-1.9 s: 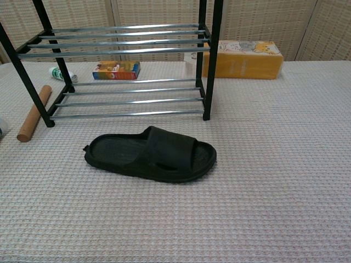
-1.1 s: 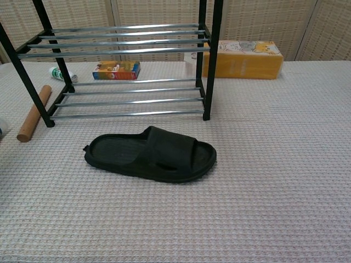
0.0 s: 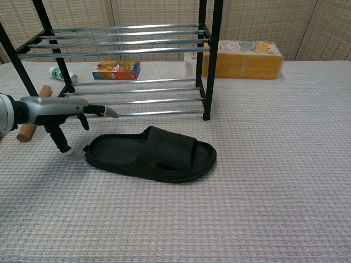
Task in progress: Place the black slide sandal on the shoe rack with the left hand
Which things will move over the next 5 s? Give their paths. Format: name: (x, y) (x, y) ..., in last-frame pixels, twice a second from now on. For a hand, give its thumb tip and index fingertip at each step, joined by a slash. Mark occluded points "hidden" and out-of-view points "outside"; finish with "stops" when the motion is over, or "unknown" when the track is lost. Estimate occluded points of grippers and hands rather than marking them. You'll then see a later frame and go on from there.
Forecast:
black slide sandal: (152, 156) (152, 156) (157, 162) (159, 165) (159, 165) (159, 164) (164, 160) (169, 152) (165, 139) (125, 121) (122, 105)
left hand: (86, 158)/(118, 117) (94, 166)/(129, 129) (91, 183)/(133, 145) (92, 188)/(132, 140) (101, 194)/(137, 138) (118, 199)/(149, 142) (134, 192)/(159, 138) (146, 185)/(164, 135) (148, 169)/(154, 137) (113, 149)/(116, 118) (117, 129)/(114, 101)

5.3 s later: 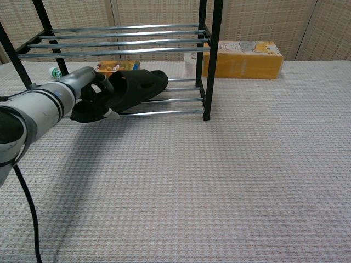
black slide sandal: (121, 95) (118, 93) (119, 94) (120, 96) (120, 96) (120, 96) (120, 96) (121, 96) (132, 94) (141, 93) (145, 94)
left hand: (119, 117)/(113, 91) (120, 113)/(111, 86) (121, 114)/(110, 83) (120, 115)/(110, 79) (108, 120)/(103, 74) (78, 132)/(83, 82) (51, 152)/(64, 101) (63, 156)/(76, 109) (85, 158)/(99, 112) (107, 158)/(124, 112) (111, 154)/(129, 106)

